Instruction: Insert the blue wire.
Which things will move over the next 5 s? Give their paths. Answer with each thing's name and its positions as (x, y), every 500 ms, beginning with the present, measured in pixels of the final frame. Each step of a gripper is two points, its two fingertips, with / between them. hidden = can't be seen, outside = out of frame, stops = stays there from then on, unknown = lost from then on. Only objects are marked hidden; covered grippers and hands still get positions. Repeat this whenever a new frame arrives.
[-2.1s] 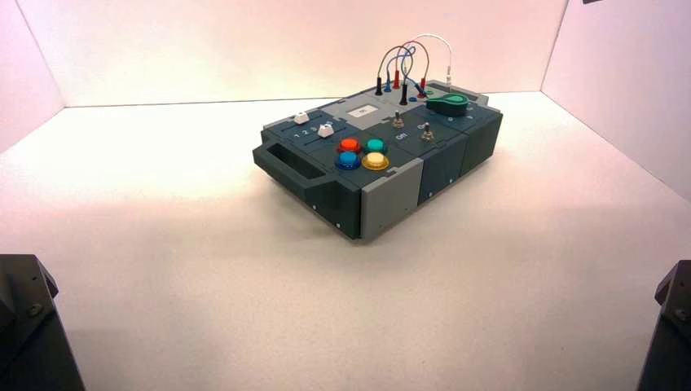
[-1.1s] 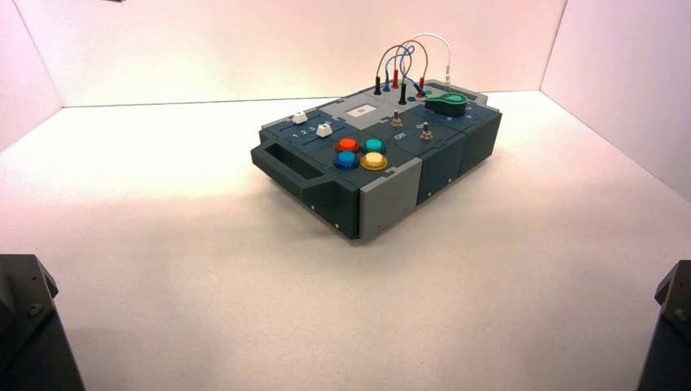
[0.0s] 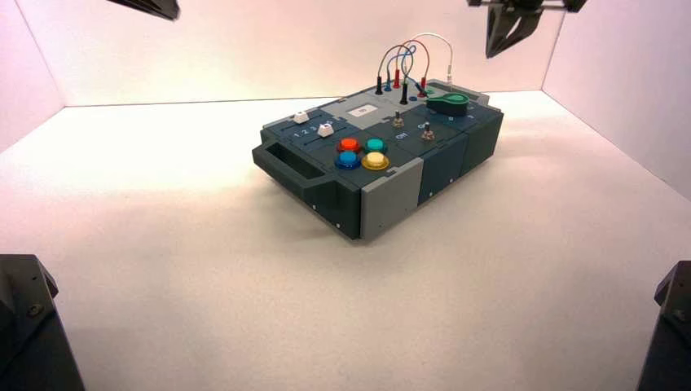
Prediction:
robot's left gripper: (161, 3)/(161, 3) (222, 28)/(222, 28) (233, 51)/(233, 51) (251, 73)/(251, 73) (287, 130)/(287, 130) (280, 156)/(280, 156) (290, 158)/(290, 158) (298, 166)/(298, 166) (308, 171)/(309, 171) stops
robot's right gripper: (494, 42)/(495, 42) (480, 67)/(481, 67) (470, 79)/(471, 79) (466, 82)/(466, 82) (466, 86)/(466, 86) (468, 87)/(468, 88) (470, 89)/(471, 89) (470, 89)/(471, 89) (474, 93)/(474, 93) (488, 98)/(489, 98) (487, 105)/(488, 105)

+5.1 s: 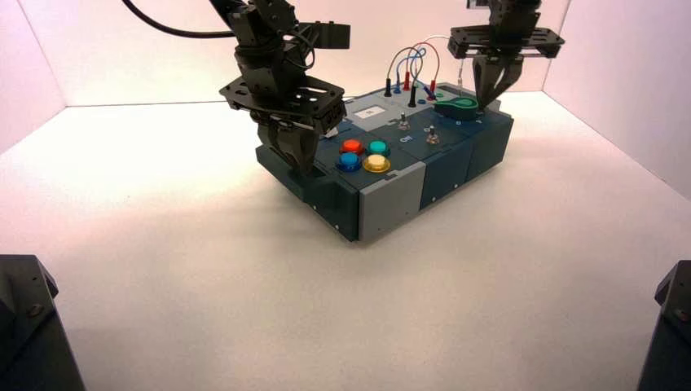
control box with buttons: (384, 157) (384, 157) (386, 159) (388, 161) (390, 163) (383, 171) (376, 178) (371, 180) (364, 180) stops
blue wire: (415, 75) (415, 75) (419, 76) (424, 78) (429, 80) (425, 86) (421, 93) (419, 93) stops
robot's left gripper: (308, 170)/(309, 170) (309, 169)/(310, 169) (311, 166)/(312, 166) (310, 167)/(310, 167) (301, 177)/(301, 177) (283, 189)/(283, 189) (270, 198)/(270, 198) (272, 189)/(273, 189) (300, 114)/(300, 114) (297, 50)/(298, 50) (266, 13)/(267, 13)
robot's right gripper: (484, 100)/(485, 100) (478, 89)/(479, 89) (480, 97)/(480, 97) (496, 105)/(497, 105) (500, 115)/(500, 115) (498, 127)/(498, 127) (495, 135)/(495, 135) (492, 130)/(492, 130) (481, 102)/(482, 102) (496, 37)/(496, 37) (444, 65)/(466, 62)

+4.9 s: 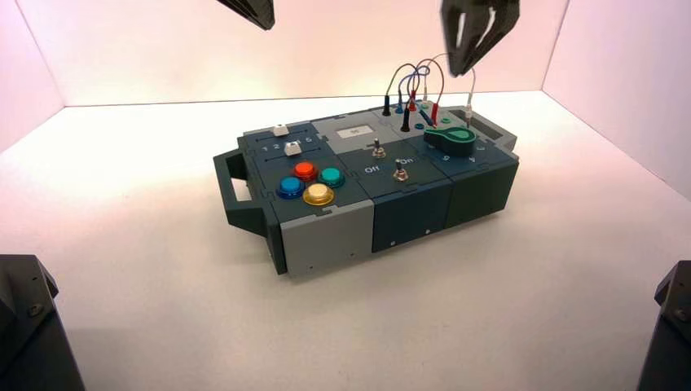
robot's left gripper: (266, 12)/(267, 12) (263, 23)/(264, 23) (267, 37)/(267, 37) (266, 43)/(266, 43) (266, 48)/(267, 48) (265, 51)/(266, 51) (261, 49)/(262, 49) (261, 49)/(262, 49) (261, 50)/(261, 50) (260, 52)/(260, 52) (258, 58)/(258, 58)
robot's right gripper: (453, 58)/(469, 57) (440, 76)/(479, 67) (423, 81)/(459, 70) (414, 99)/(450, 88) (408, 92)/(445, 81) (407, 106)/(443, 94) (422, 102)/(459, 92) (418, 101)/(455, 94) (414, 108)/(451, 100) (411, 111)/(448, 103) (405, 106)/(442, 98)

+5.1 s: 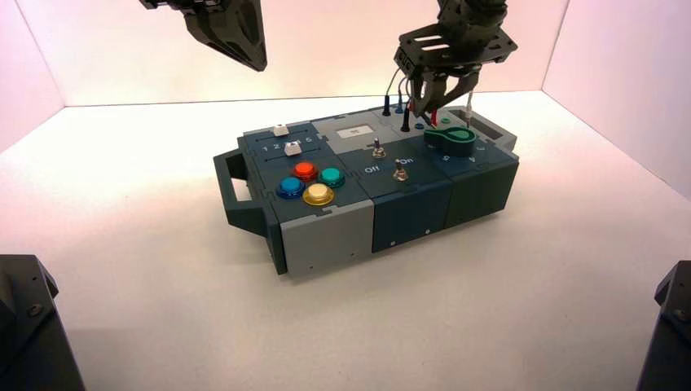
robot's left gripper: (258, 59)/(258, 59) (255, 60)/(256, 60) (254, 57)/(254, 57) (252, 55)/(252, 55) (248, 59)/(248, 59) (247, 60)/(247, 60) (246, 61)/(247, 61) (244, 43)/(244, 43) stops
robot's right gripper: (404, 107)/(440, 99) (404, 109)/(439, 101) (403, 111)/(437, 104) (411, 118)/(430, 114) (417, 115)/(424, 113) (412, 104)/(419, 102) (406, 79)/(413, 77) (409, 81)/(417, 81) (412, 85)/(420, 85) (412, 92)/(420, 92) (412, 94)/(420, 94)

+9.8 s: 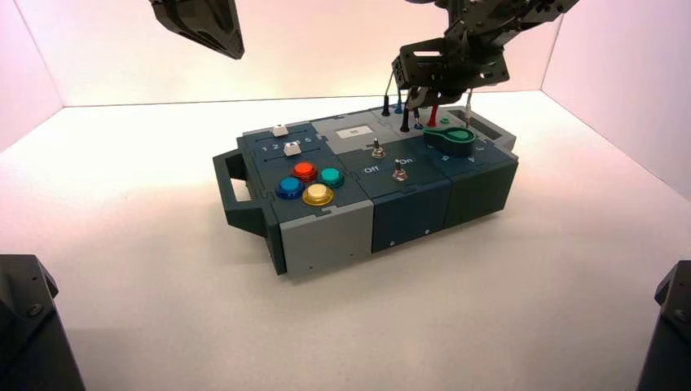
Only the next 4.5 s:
robot's left gripper: (232, 45)/(232, 45) (232, 44)/(232, 44) (232, 44)/(232, 45) (231, 43)/(232, 43) (231, 41)/(231, 41) (231, 41)/(231, 41) (230, 37)/(231, 37) (230, 34)/(230, 34) (229, 31)/(230, 31) (226, 18)/(227, 18)
robot's right gripper: (410, 99)/(418, 99) (412, 100)/(419, 100) (414, 99)/(422, 99) (413, 101)/(420, 101) (411, 101)/(419, 101) (412, 104)/(419, 103) (413, 109)/(421, 108) (409, 113)/(416, 113) (406, 116)/(414, 115) (394, 114)/(425, 110)

